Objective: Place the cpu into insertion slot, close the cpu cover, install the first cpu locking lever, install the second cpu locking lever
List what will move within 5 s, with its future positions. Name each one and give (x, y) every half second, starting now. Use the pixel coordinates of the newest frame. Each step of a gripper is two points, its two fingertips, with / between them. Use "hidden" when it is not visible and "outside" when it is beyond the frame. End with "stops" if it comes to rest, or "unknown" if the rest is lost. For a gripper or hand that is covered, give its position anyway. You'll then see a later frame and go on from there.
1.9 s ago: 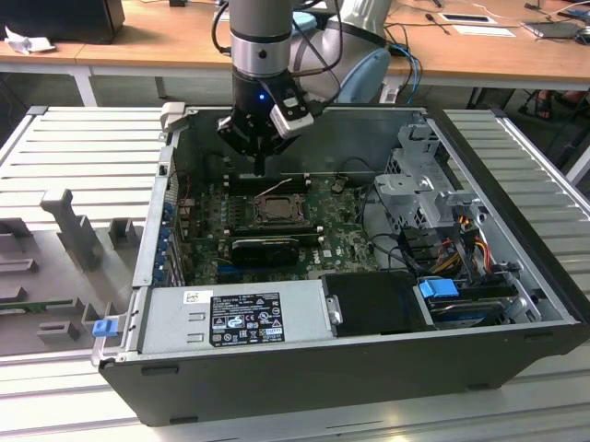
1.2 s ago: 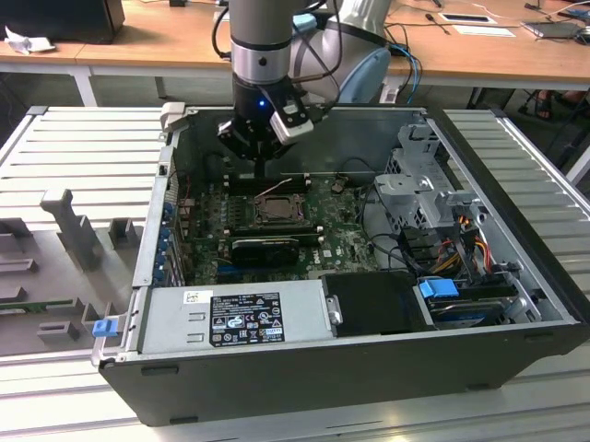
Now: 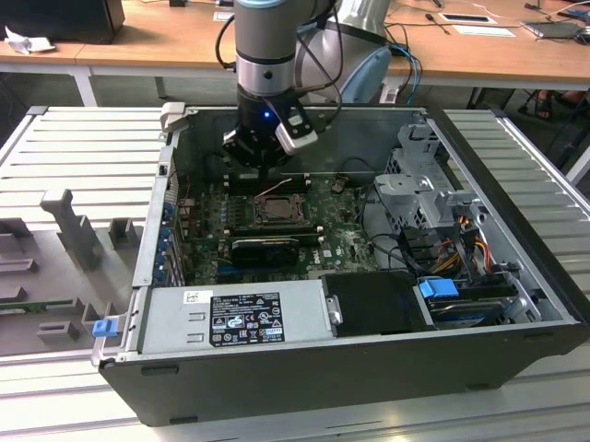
gripper: (263, 184)/(263, 184) (267, 185)/(266, 185) (272, 186)/(272, 186) (279, 185)/(278, 185) (281, 186)/(281, 186) (283, 187)/(282, 187) (284, 188)/(284, 188) stops

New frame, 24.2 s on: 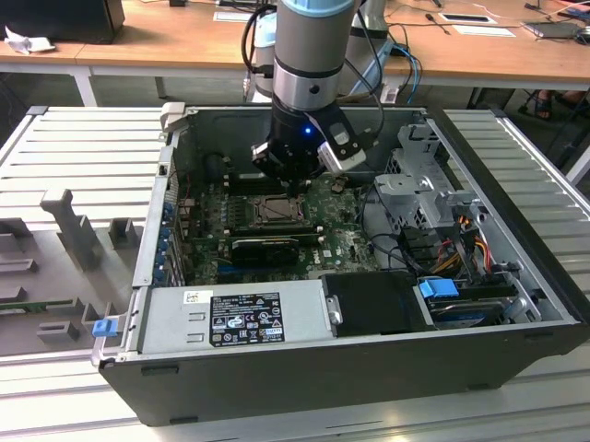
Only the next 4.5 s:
gripper: (292, 196)/(292, 196) (292, 197)/(292, 197) (290, 201)/(290, 201) (290, 208)/(290, 208) (285, 213)/(285, 213) (274, 215)/(273, 215) (265, 218)/(265, 218) (263, 222)/(263, 222) (260, 226)/(260, 226) (255, 226)/(255, 226)

